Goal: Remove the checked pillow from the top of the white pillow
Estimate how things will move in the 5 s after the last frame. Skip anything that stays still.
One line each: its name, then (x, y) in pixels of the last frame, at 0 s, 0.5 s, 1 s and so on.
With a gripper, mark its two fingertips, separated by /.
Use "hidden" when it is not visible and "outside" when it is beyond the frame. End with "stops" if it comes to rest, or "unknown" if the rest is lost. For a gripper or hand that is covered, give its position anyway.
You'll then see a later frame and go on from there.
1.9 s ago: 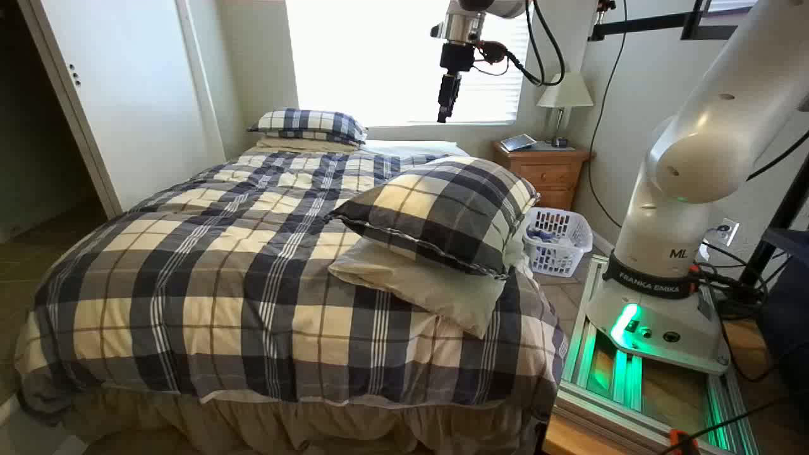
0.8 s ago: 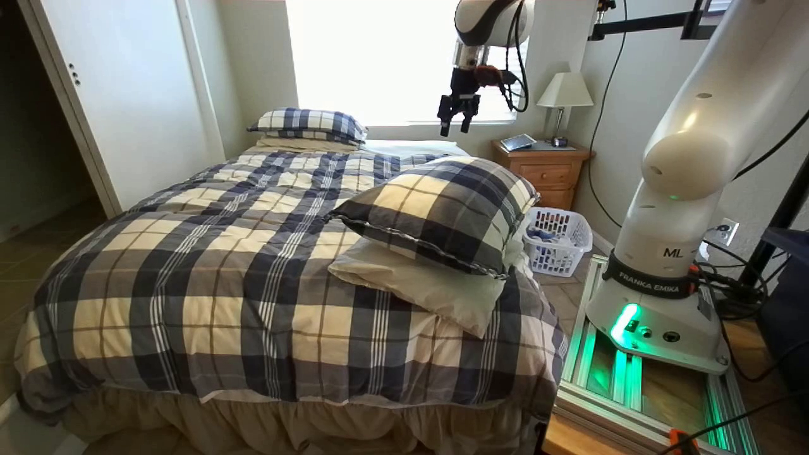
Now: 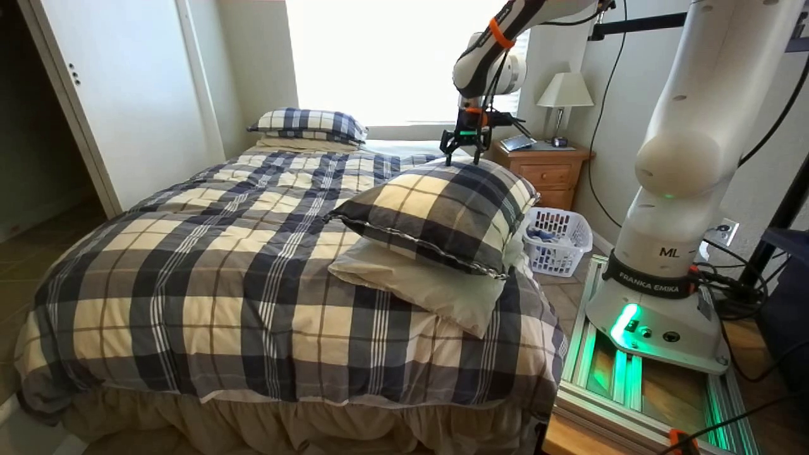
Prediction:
checked pillow: (440, 212) (440, 213) (440, 214) (440, 214) (440, 214) (439, 209) (437, 199) (427, 182) (415, 163) (419, 153) (414, 153)
gripper: (475, 162)/(450, 164) (472, 173)/(446, 174) (464, 179)/(447, 179) (455, 179)/(452, 179) (452, 178)/(452, 178) (450, 161)/(450, 161) (450, 143)/(449, 142) (446, 121)/(445, 121) (439, 95)/(439, 95) (439, 93)/(438, 93) (439, 99)/(439, 99)

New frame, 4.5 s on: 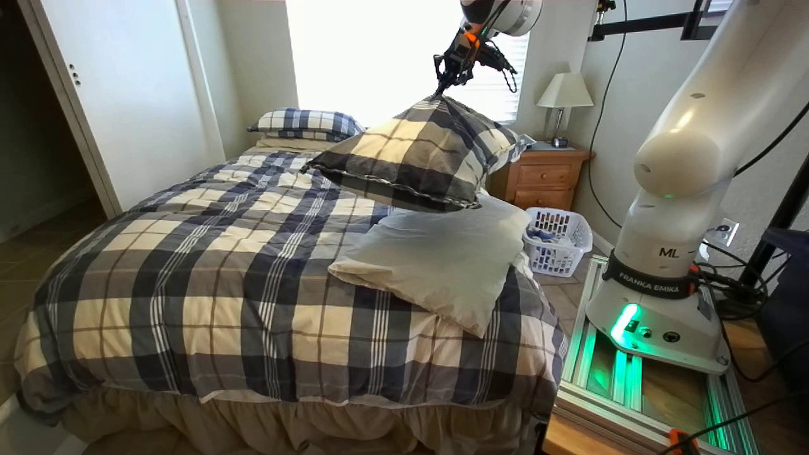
checked pillow: (420, 153) (414, 153) (408, 153) (403, 152) (392, 144) (378, 144) (362, 147) (364, 153) (356, 147) (349, 151) (340, 153)
gripper: (439, 93)/(438, 93) (439, 98)/(439, 98) (438, 109)/(437, 108) (425, 93)/(424, 93) (414, 86)/(413, 86) (395, 87)/(395, 87) (381, 93)/(380, 93) (376, 95)/(375, 95) (373, 94)/(372, 94) (363, 97)/(362, 97) (357, 102)/(356, 102)

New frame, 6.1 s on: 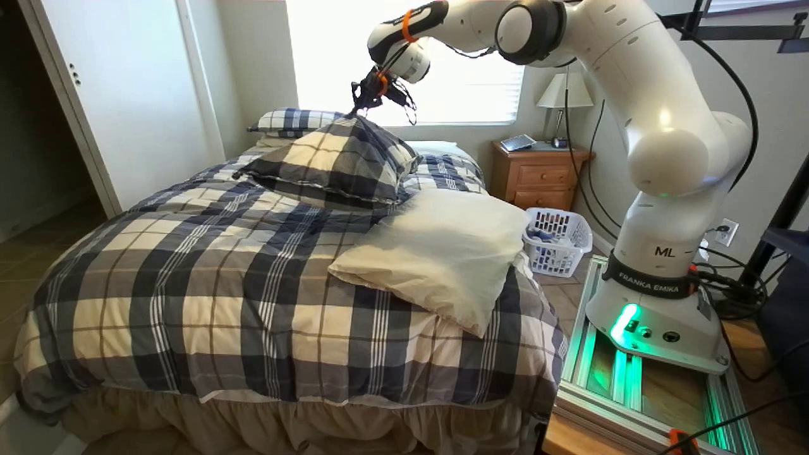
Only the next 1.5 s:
checked pillow: (335, 163) (336, 177) (337, 190) (338, 201)
gripper: (355, 112)/(354, 111) (354, 106)/(345, 101) (367, 100)/(346, 91) (395, 87)/(372, 83)

